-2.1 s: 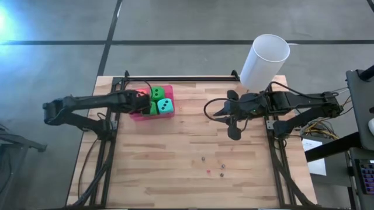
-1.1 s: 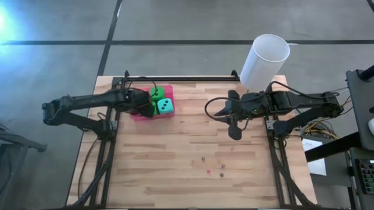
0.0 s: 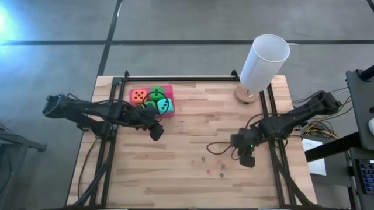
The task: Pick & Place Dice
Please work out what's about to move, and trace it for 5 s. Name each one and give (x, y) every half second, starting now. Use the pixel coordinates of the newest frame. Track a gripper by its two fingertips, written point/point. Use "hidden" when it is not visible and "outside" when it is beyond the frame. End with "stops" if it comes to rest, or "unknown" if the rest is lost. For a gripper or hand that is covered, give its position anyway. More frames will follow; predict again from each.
small gray die: (203, 159) (203, 159) (203, 159) (203, 159) (203, 159) (196, 157) (191, 155) stops
small blue-gray die: (223, 166) (223, 166) (223, 166) (223, 166) hidden hidden (193, 156) stops
robot's left gripper: (159, 122)/(163, 126) (159, 121)/(163, 126) (159, 121)/(163, 127) (159, 121)/(163, 127) (159, 122)/(163, 127) (159, 123)/(162, 129) (159, 123)/(163, 129) (159, 123)/(163, 130) (164, 122)/(167, 129) (172, 125)/(173, 131) (182, 133)/(182, 140)
robot's right gripper: (238, 156)/(238, 155) (234, 160)/(235, 159) (232, 164)/(232, 163) (226, 169)/(226, 168) (217, 168)/(218, 166) (202, 158)/(203, 156) (197, 156)/(197, 154) (205, 148)/(205, 147) (220, 144)/(220, 143) (225, 142)/(225, 140) (227, 142)/(227, 140)

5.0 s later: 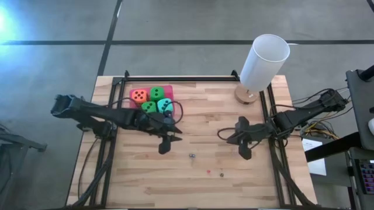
robot's left gripper: (182, 133)/(182, 140) (188, 143)/(187, 148) (191, 149)/(190, 154) (190, 152)/(189, 157) (192, 154)/(191, 159) (192, 155)/(191, 159) (191, 156)/(191, 158) (189, 150)/(189, 152) (174, 118)/(175, 120) (151, 106)/(152, 107) (142, 105)/(144, 105)

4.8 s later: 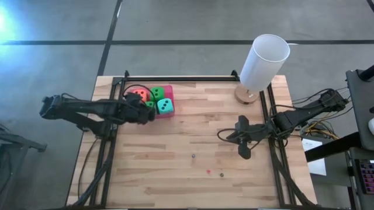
robot's left gripper: (144, 104)/(146, 104) (137, 106)/(139, 106) (138, 109)/(140, 109) (138, 111)/(141, 111) (138, 111)/(143, 111) (138, 111)/(145, 111) (137, 111)/(145, 110) (138, 109)/(146, 108) (138, 109)/(145, 108) (144, 105)/(149, 105) (142, 107)/(147, 107)

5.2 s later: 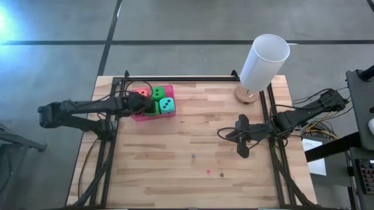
robot's left gripper: (142, 107)/(148, 107) (144, 105)/(149, 105) (140, 105)/(146, 105) (146, 105)/(150, 106) (166, 126)/(166, 130) (173, 140)/(172, 145) stops
robot's right gripper: (225, 139)/(225, 137) (225, 139)/(226, 137) (225, 139)/(226, 137) (225, 139)/(226, 137) (225, 139)/(226, 138) (234, 157)/(233, 156) (231, 176)/(231, 174) (222, 183)/(222, 182) (213, 172)/(212, 170) (202, 157)/(201, 156) (200, 154)/(199, 152)

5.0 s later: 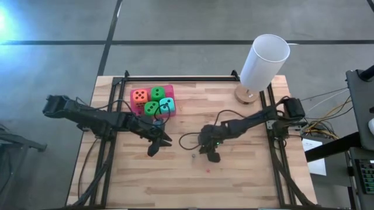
robot's left gripper: (172, 141)/(171, 146) (173, 141)/(172, 145) (174, 140)/(173, 144) (177, 140)/(176, 145) (185, 143)/(184, 148) (185, 146)/(184, 151) (185, 147)/(184, 151) (187, 148)/(186, 153) (194, 153)/(193, 158) stops
robot's right gripper: (199, 154)/(199, 152) (208, 151)/(207, 149) (218, 148)/(218, 146) (226, 147)/(225, 146) (230, 151)/(230, 149) (233, 153)/(232, 152) stops

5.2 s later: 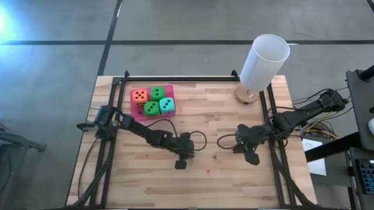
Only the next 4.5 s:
small blue-gray die: (193, 156) (192, 149) (184, 133) (174, 121) hidden hidden hidden hidden hidden hidden
robot's left gripper: (194, 155)/(193, 158) (193, 152)/(193, 154) (182, 129)/(183, 130) (168, 112)/(169, 114) (155, 104)/(156, 104) (147, 99)/(149, 99) (141, 105)/(142, 106) (140, 108)/(144, 109) (141, 108)/(147, 109) (141, 109)/(148, 110)
robot's right gripper: (233, 153)/(233, 151) (233, 153)/(233, 151) (232, 150)/(232, 149) (232, 150)/(231, 148) (231, 148)/(231, 147) (228, 141)/(228, 139) stops

